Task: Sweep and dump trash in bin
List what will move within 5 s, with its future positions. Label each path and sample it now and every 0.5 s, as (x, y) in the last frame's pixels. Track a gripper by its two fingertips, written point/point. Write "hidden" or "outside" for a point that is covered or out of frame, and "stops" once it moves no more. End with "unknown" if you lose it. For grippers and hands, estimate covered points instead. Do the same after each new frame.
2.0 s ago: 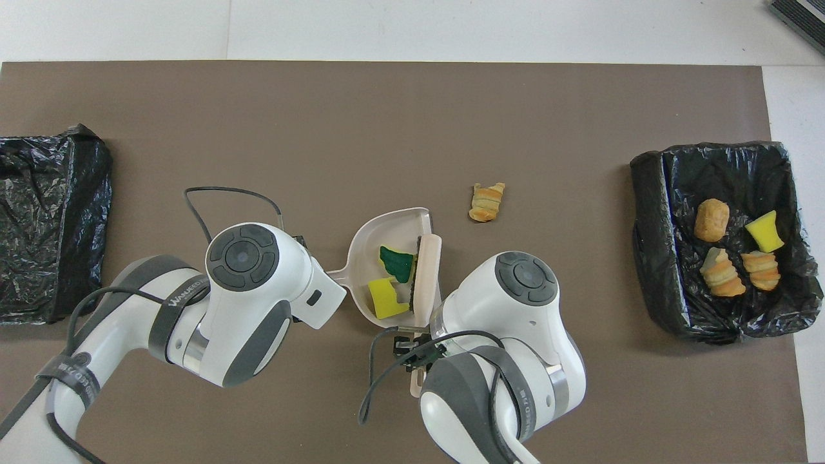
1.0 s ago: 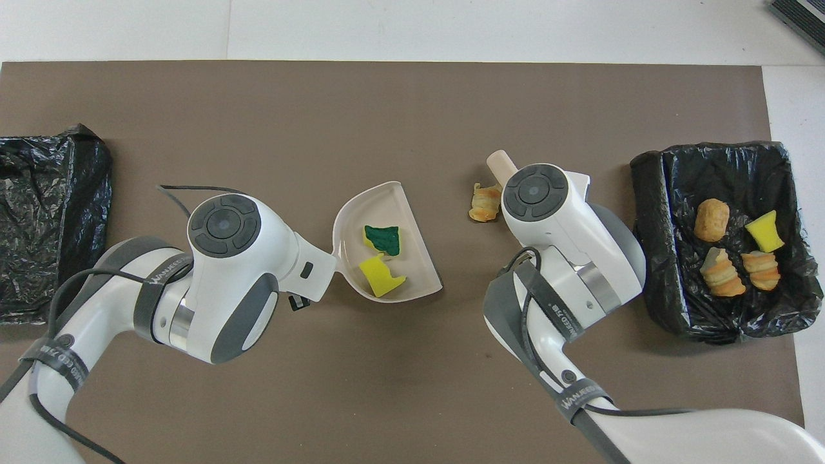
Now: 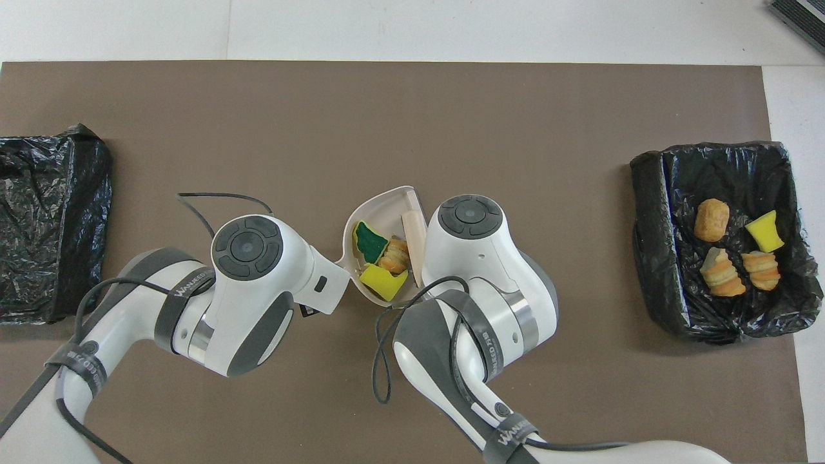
beige dustpan: (373, 251) (374, 248) (320, 211) (226, 198) (112, 210) (20, 225) (0, 215) hidden hidden hidden (39, 171)
beige hand brush: (425, 291) (474, 301) (471, 344) (433, 362) (400, 370) stops
small croissant: (394, 255) (396, 249) (342, 214) (254, 204) (146, 218) (44, 233) (3, 222) (14, 215) stops
green-topped sponge piece: (370, 241) (366, 234) (311, 197) (223, 182) (117, 190) (31, 206) hidden hidden hidden hidden hidden
yellow sponge piece: (382, 281) (377, 274) (320, 241) (227, 230) (114, 242) (25, 260) hidden hidden (0, 263) (0, 251) (0, 247)
robot's left gripper: (311, 285)/(306, 270) (304, 277)/(300, 261) (245, 237)/(241, 220) (138, 210)/(135, 192) (11, 227)/(12, 208) outside outside outside outside outside outside
robot's right gripper: (446, 337)/(432, 340) (490, 361)/(474, 362) (503, 411)/(487, 412) (426, 417)/(411, 416) (408, 427)/(393, 428) (410, 425)/(396, 426) (433, 395)/(388, 400) (493, 291)/(439, 289) (604, 230)/(544, 229) (719, 223)/(647, 220) (808, 225)/(728, 221)

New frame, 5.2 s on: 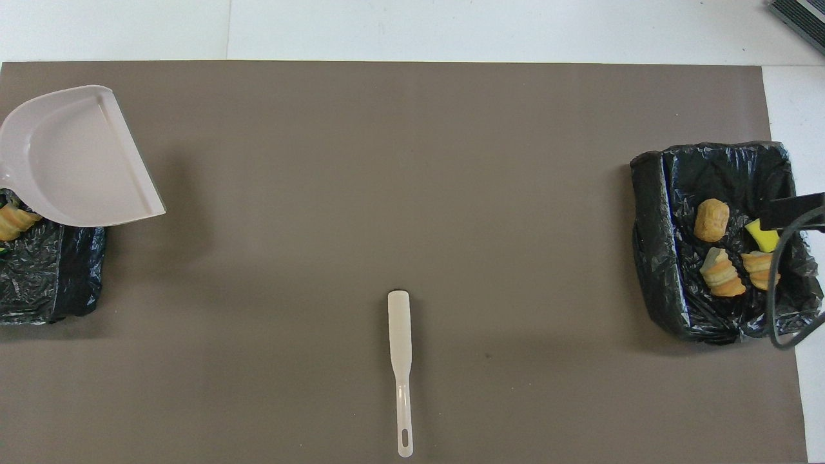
beige dustpan: (59, 168) (149, 163) (242, 160) (337, 168) (390, 183) (400, 191) stops
robot's left gripper: outside (80, 221)/(65, 210) (215, 224)/(197, 220) (346, 224)/(329, 224) (407, 250)/(391, 250) (393, 220)/(344, 226) (296, 175)/(243, 179) (183, 182)/(124, 178) (102, 221)/(31, 214) (79, 235)/(7, 230) (67, 235)/outside
robot's right gripper: outside/(763, 221) outside/(769, 242) outside/(769, 242) outside/(763, 244) outside/(758, 243) stops

